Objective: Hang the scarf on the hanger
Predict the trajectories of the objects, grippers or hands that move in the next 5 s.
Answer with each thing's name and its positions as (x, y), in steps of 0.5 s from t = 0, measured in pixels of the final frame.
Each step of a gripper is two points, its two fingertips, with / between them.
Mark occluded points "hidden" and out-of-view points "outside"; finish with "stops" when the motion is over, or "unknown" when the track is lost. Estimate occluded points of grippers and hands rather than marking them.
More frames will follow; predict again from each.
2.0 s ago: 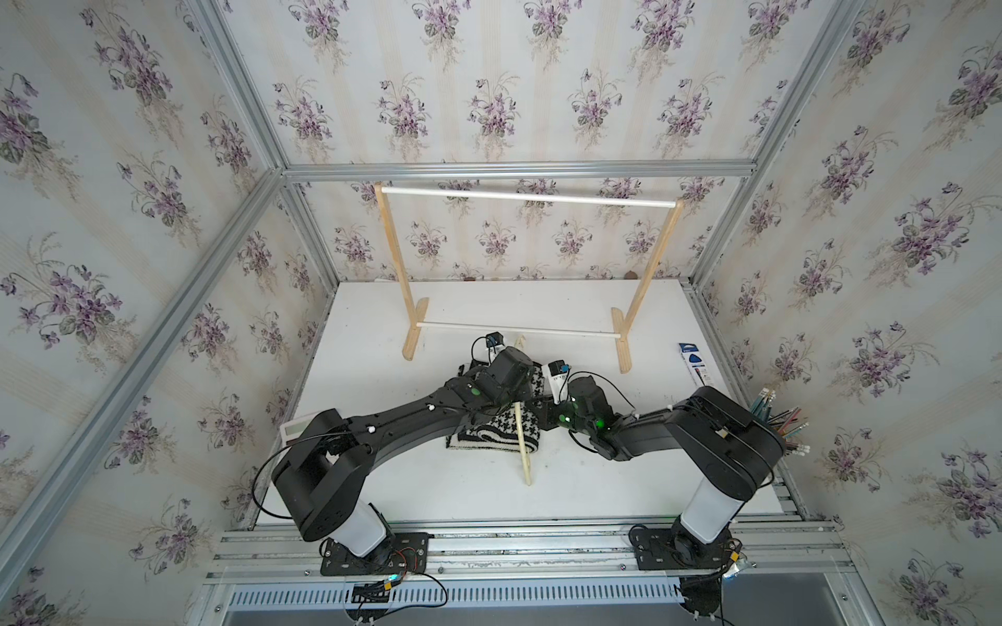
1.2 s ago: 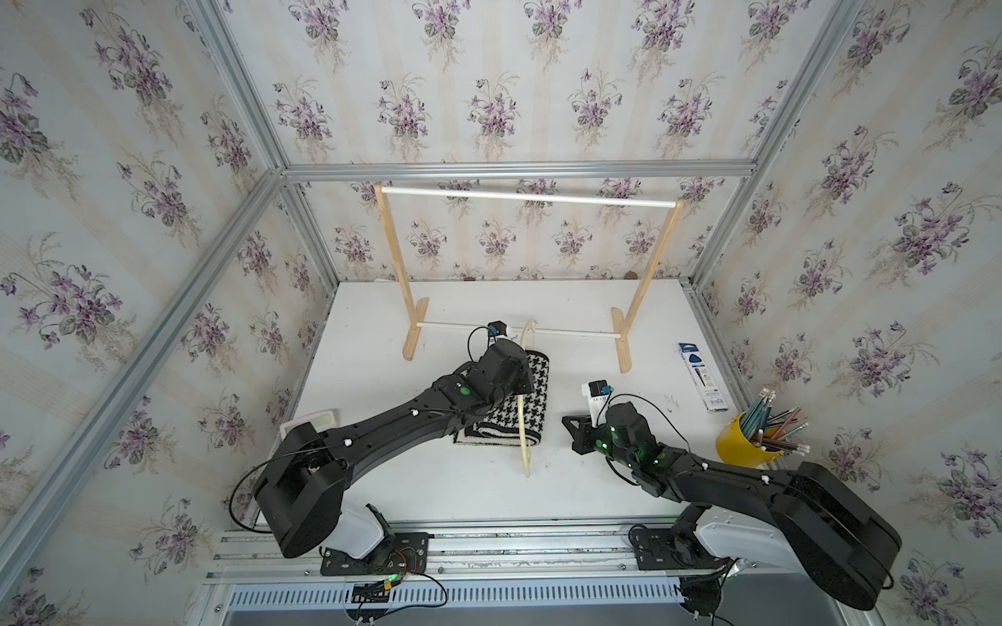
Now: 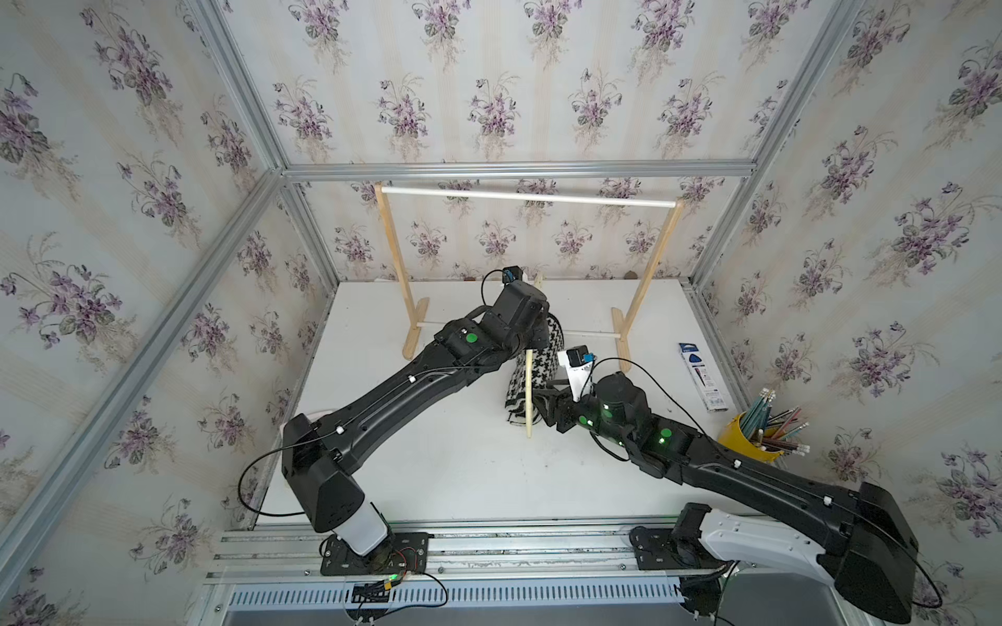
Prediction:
black and white houndstooth scarf: (534, 368) (523, 376) (523, 376) (522, 376) (518, 378) (522, 378) (530, 378) (537, 377) (538, 380) (543, 373) (561, 363)
wooden clothes hanger: (531, 352) (524, 357) (524, 357) (523, 358) (520, 360) (523, 360) (527, 360) (531, 360) (524, 363) (533, 355) (554, 346)
robot's left gripper: (533, 322)/(538, 321) (529, 322)/(534, 322) (529, 323)/(534, 322) (529, 325)/(534, 324) (524, 330)/(529, 330) (523, 323)/(528, 323) (504, 323)/(540, 319) (468, 321)/(506, 312) (458, 306)/(495, 298) (434, 322)/(467, 308) (465, 350)/(486, 340)
robot's right gripper: (528, 393)/(546, 384) (522, 378)/(543, 369) (510, 375)/(531, 366) (513, 370)/(528, 366) (509, 360)/(521, 358) (514, 354)/(518, 353) (516, 357)/(520, 356) (521, 368)/(525, 367) (515, 371)/(519, 369) (526, 358)/(530, 357) (542, 350)/(545, 349)

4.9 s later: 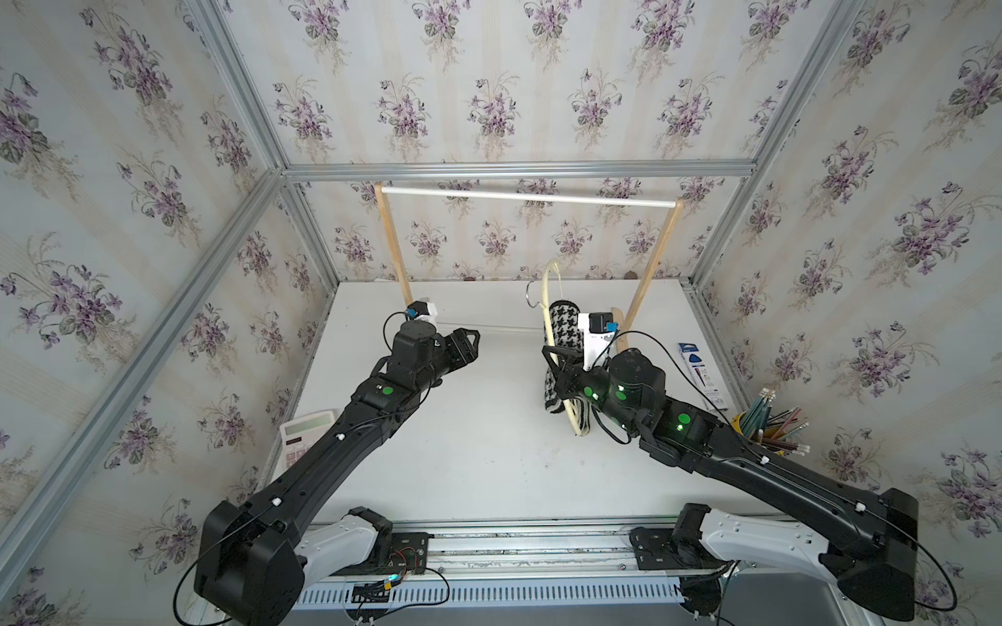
black and white houndstooth scarf: (567, 362) (540, 368) (548, 358) (537, 360) (531, 360) (534, 357) (532, 355) (533, 356) (535, 358) stops
robot's left gripper: (456, 344)/(478, 334) (488, 359)/(503, 347) (498, 362)/(508, 351) (508, 357)/(512, 349) (515, 359)/(519, 350) (527, 357)/(531, 351) (528, 357)/(529, 357) (522, 361)/(522, 360) (512, 362)/(512, 361) stops
robot's right gripper: (543, 349)/(547, 348) (545, 343)/(548, 342) (550, 333)/(552, 333) (543, 331)/(544, 331) (538, 331)/(540, 331) (536, 329)/(538, 329) (537, 327)/(539, 327) (543, 329)/(545, 329) (551, 334)/(553, 334) stops

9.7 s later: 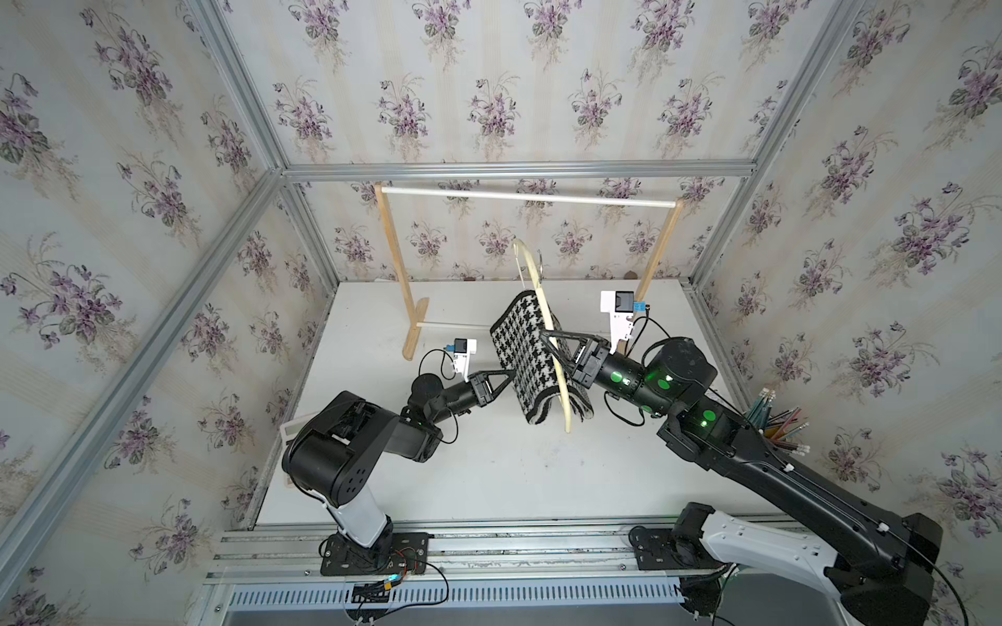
black and white houndstooth scarf: (534, 354) (535, 354) (536, 355) (537, 350) (537, 341) (546, 330) (550, 319) (553, 307) (556, 296) (542, 298) (542, 298)
wooden clothes hanger: (548, 333) (548, 334) (548, 335) (550, 328) (554, 316) (554, 307) (557, 294) (559, 281) (562, 268) stops
robot's left gripper: (515, 374)/(515, 374) (516, 375)/(516, 375) (517, 374)/(517, 374) (519, 377)/(522, 376) (500, 370)/(506, 369) (496, 330)/(506, 329) (434, 329)/(453, 328) (420, 344)/(440, 343) stops
robot's right gripper: (542, 333)/(543, 332) (542, 334)/(543, 334) (541, 334)/(542, 334) (540, 332)/(542, 331) (547, 313)/(549, 313) (545, 298)/(547, 298) (552, 267)/(554, 269) (550, 252)/(551, 254) stops

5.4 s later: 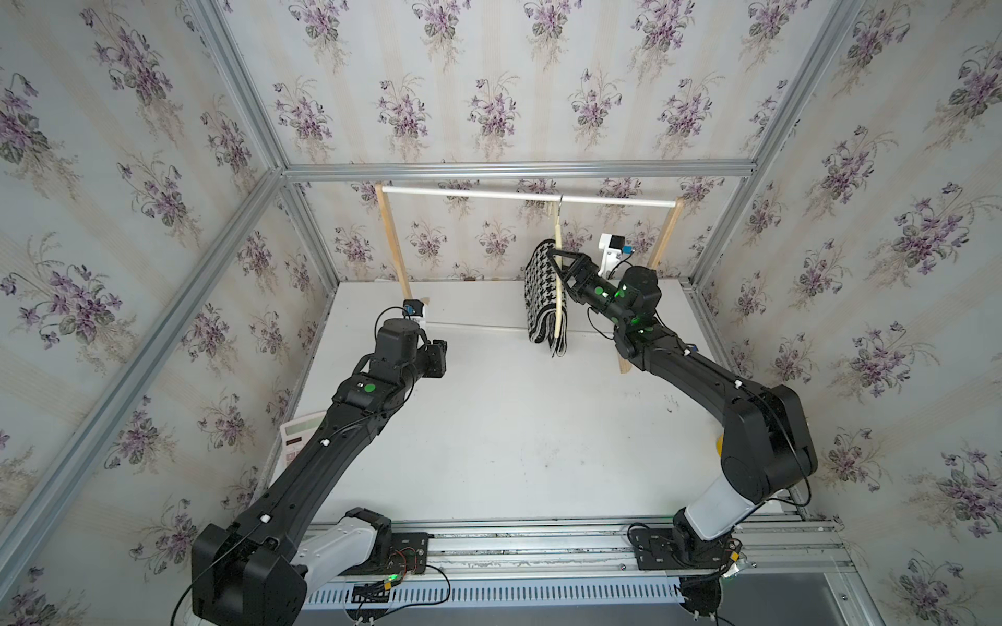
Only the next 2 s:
robot's left gripper: (425, 344)/(446, 345) (413, 338)/(442, 338) (387, 369)/(420, 370) (375, 369)/(406, 368) (376, 360)/(408, 358)
robot's right gripper: (548, 252)/(557, 266) (573, 278)/(591, 285) (624, 377)/(665, 379) (636, 362)/(677, 365) (645, 354)/(685, 362)

